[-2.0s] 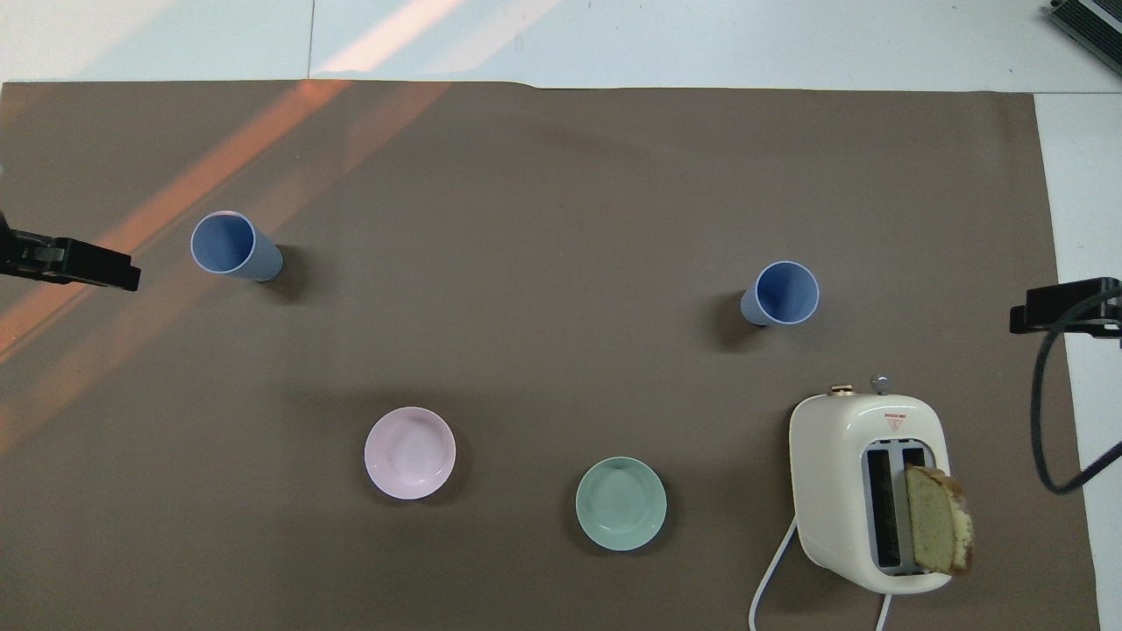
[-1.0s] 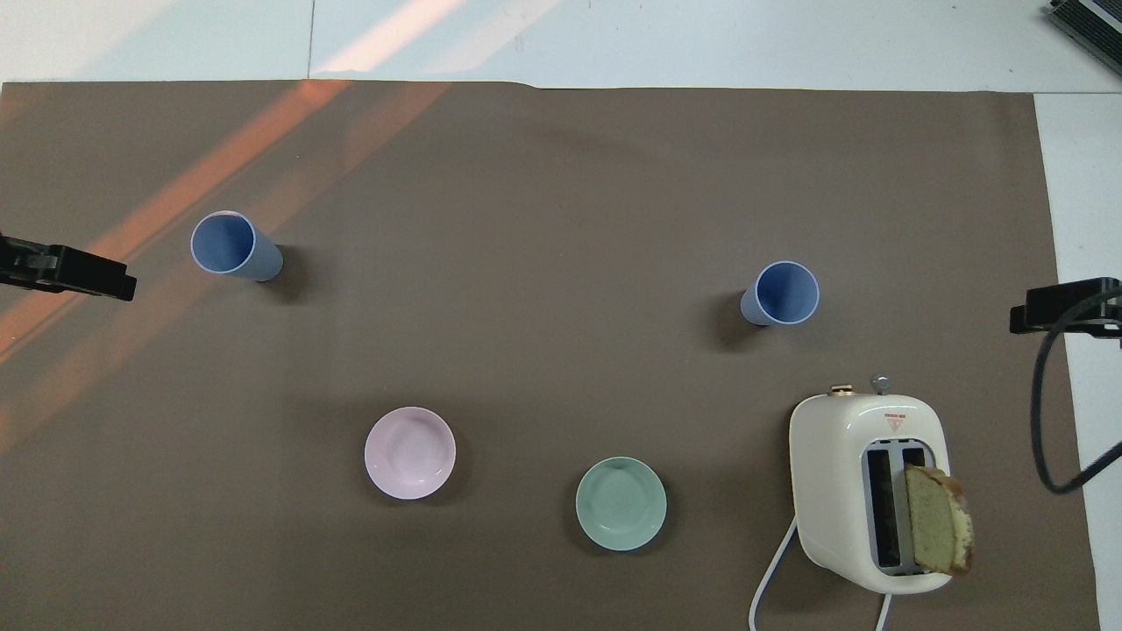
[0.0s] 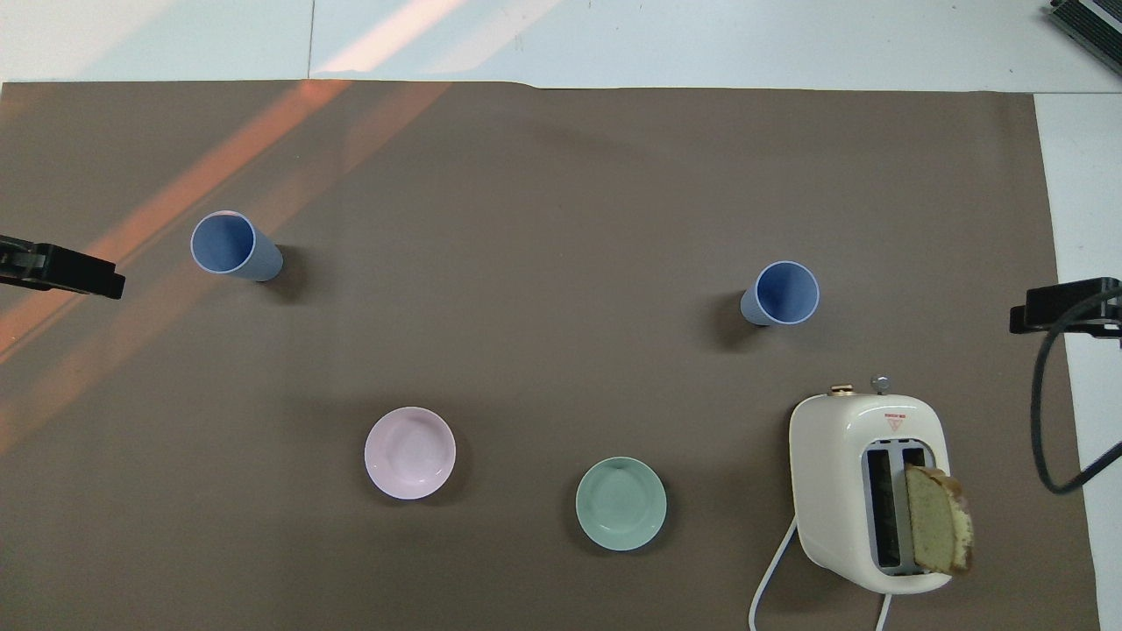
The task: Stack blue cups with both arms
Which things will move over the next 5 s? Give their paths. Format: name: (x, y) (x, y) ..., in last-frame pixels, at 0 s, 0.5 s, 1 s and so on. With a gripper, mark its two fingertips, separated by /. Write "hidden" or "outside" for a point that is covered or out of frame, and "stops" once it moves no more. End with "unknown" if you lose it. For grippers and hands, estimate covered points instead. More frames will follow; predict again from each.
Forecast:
blue cup: (235, 245) (235, 245) (235, 245) (235, 245) (235, 245) (235, 245) (235, 245) (235, 245) (247, 250) (333, 252) (481, 296)
robot's left gripper: (112, 285)/(14, 273) (113, 286)/(15, 272) (115, 286)/(17, 271) (111, 286)/(13, 272) (122, 252)/(26, 238) (135, 213)/(49, 203) (173, 206)/(95, 198) (212, 238)/(146, 231) (219, 251)/(212, 250) (296, 248)/(293, 248) (455, 296)/(453, 296)

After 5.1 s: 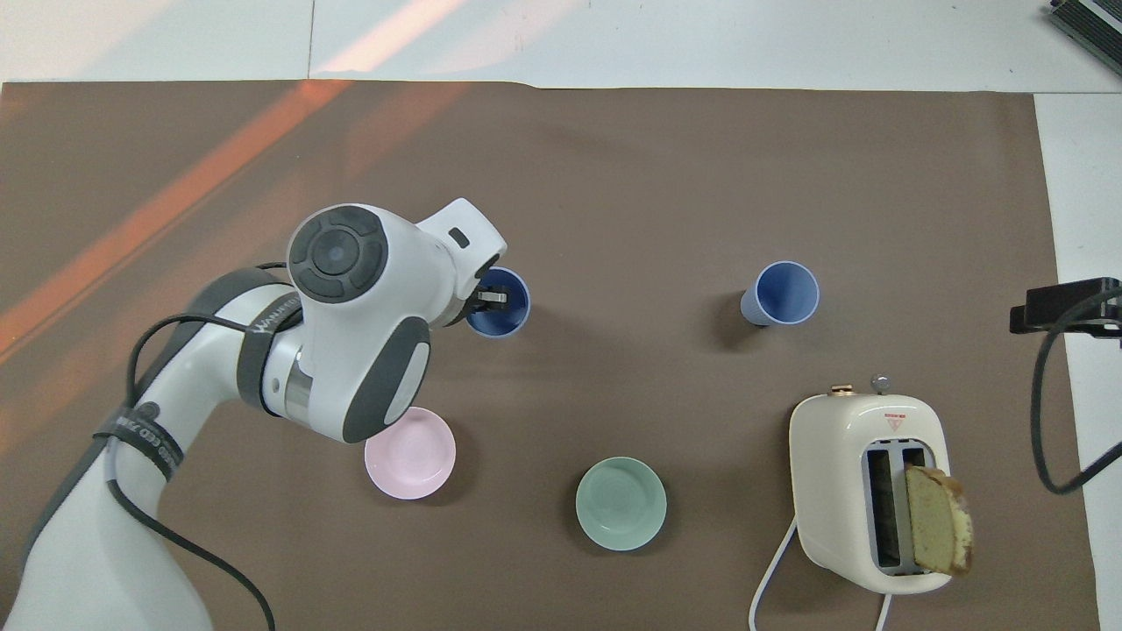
blue cup: (498, 301) (526, 310) (521, 301) stops
robot's left gripper: (468, 300)/(465, 300) (500, 310)/(490, 310) (509, 296)/(446, 298) (329, 279)/(254, 276) (161, 271)/(72, 260) (88, 257)/outside stops
robot's right gripper: outside/(1019, 321) outside/(1019, 321) outside/(1019, 321) outside/(1028, 322) (1050, 347)/(959, 334) (959, 322)/(883, 312) (892, 287)/(821, 283) (881, 293)/(813, 289) (866, 289)/(800, 286) (847, 293)/(793, 291) (815, 297)/(811, 296)

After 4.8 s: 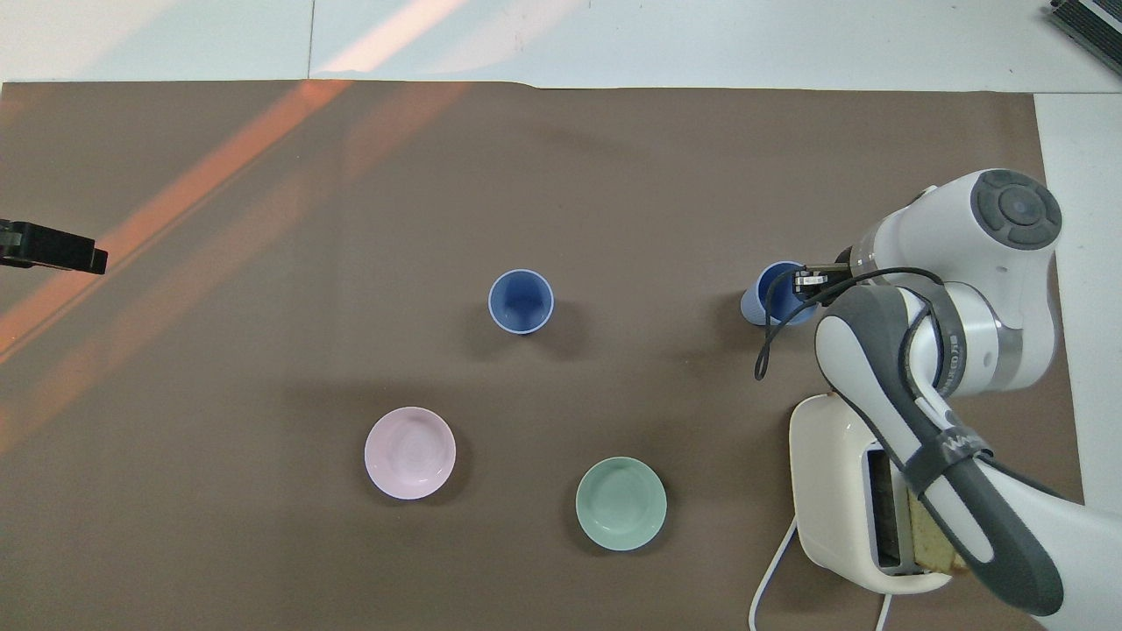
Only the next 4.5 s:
blue cup: (780, 294) (769, 294) (727, 257) (604, 282) (531, 290) (520, 286) (520, 292) stops
robot's right gripper: (826, 298)/(807, 297) (802, 295)/(798, 295) (770, 263)/(766, 262) (636, 298)/(632, 297) (576, 303)/(572, 302) (562, 292)/(558, 291) (562, 294)/(558, 292) (603, 299)/(547, 284) (822, 272)/(740, 247) (1069, 281)/(964, 278)

